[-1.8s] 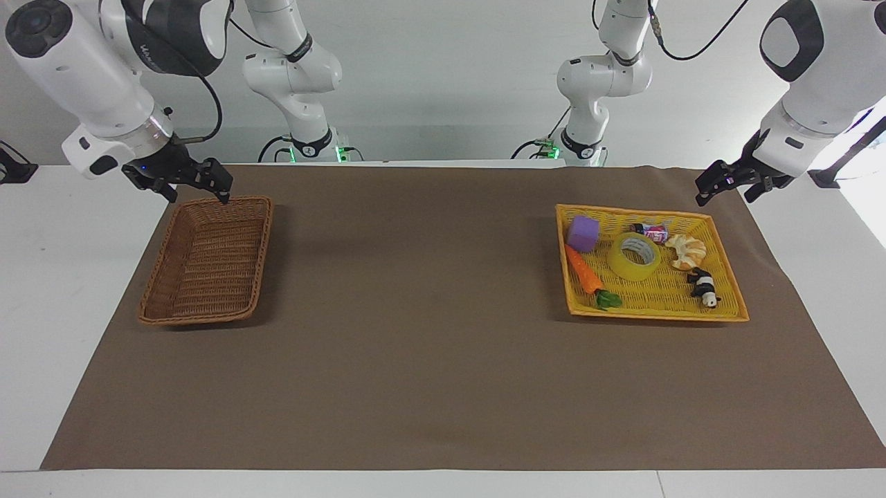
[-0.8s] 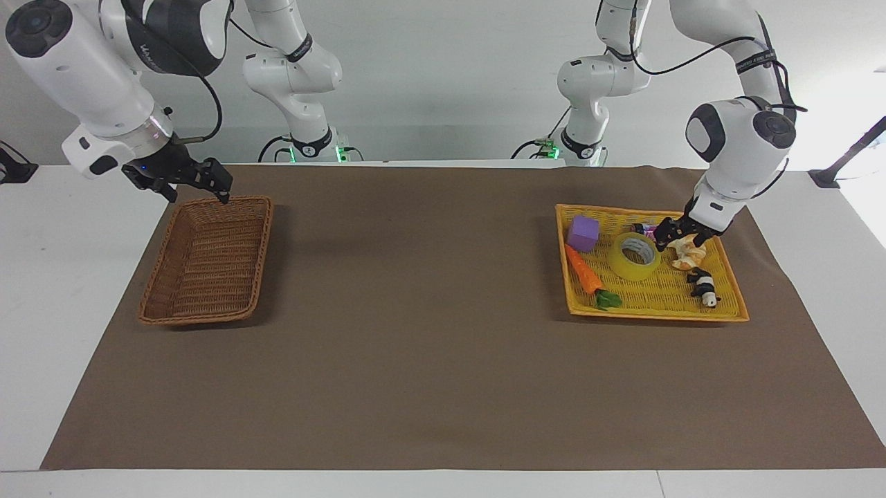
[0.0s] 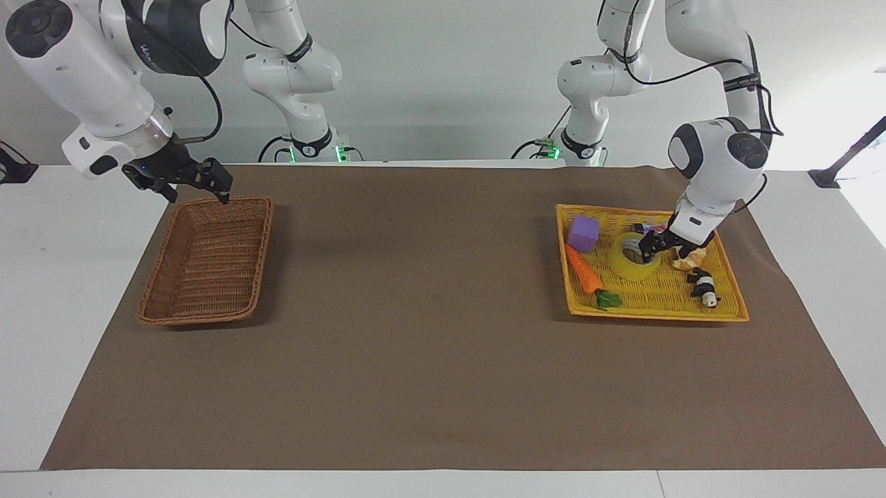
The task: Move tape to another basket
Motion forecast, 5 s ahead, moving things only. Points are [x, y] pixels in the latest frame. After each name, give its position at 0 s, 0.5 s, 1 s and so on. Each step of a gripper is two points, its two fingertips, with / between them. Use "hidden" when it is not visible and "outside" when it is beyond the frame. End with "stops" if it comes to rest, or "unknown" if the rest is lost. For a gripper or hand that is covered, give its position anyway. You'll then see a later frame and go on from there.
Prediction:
yellow tape roll: [634, 256] [634, 256] [634, 256] [641, 258] [631, 259] [561, 258] [503, 243] [485, 237] stops
robot's left gripper: [647, 261]/[681, 256] [641, 259]/[674, 255] [639, 260]/[668, 257] [652, 263]/[660, 262] [656, 262]/[664, 260] [565, 258]/[573, 256] [513, 245]/[522, 242] [497, 240]/[506, 239] stops
robot's right gripper: [176, 199]/[225, 200] [176, 199]/[225, 200] [176, 199]/[225, 200] [176, 199]/[225, 200] [176, 199]/[225, 200] [176, 199]/[225, 200] [244, 216]/[281, 204] [345, 241]/[367, 218] [420, 257]/[440, 234] [450, 259]/[469, 235] [460, 254]/[480, 230]

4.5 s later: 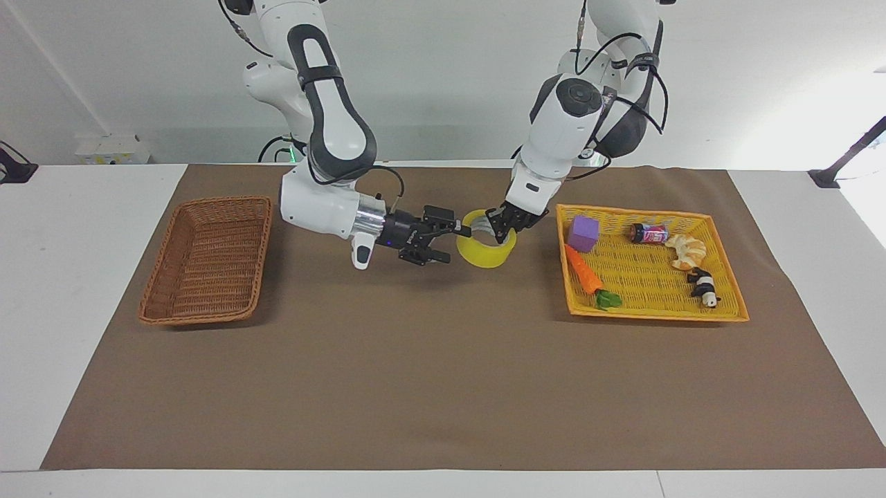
yellow tape roll: [486, 238] [486, 238] [486, 238] [486, 238] [484, 240] [445, 252] [348, 244] [236, 227] [229, 234] [228, 242] [225, 247]
robot's left gripper: [499, 242]/[508, 240] [500, 242]/[508, 240] [500, 242]/[508, 240] [499, 242]/[507, 240] [494, 239]/[515, 234] [568, 220]/[603, 208] [709, 223]/[747, 216] [721, 218]/[762, 214] [720, 217]/[761, 213] [711, 207]/[756, 205] [700, 194]/[748, 192]
robot's right gripper: [450, 258]/[470, 234] [461, 254]/[480, 230] [465, 253]/[484, 231] [470, 251]/[481, 238] [468, 253]/[480, 239] [445, 265]/[456, 251] [322, 267]/[328, 253] [220, 238]/[226, 225] [215, 245]/[222, 232] [214, 253]/[222, 241] [182, 263]/[203, 240]

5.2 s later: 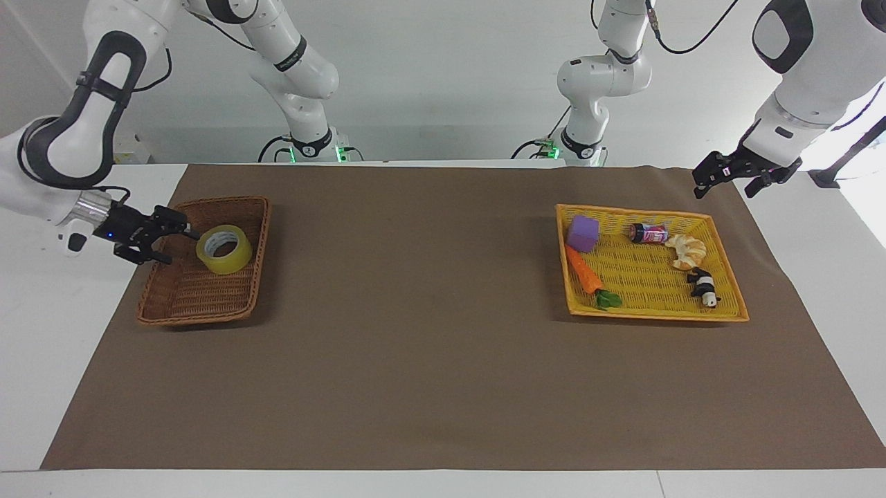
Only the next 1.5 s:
robot's right gripper: [171, 260]/[198, 238] [164, 229]/[207, 213] [157, 188]/[204, 184] [157, 188]/[208, 184]

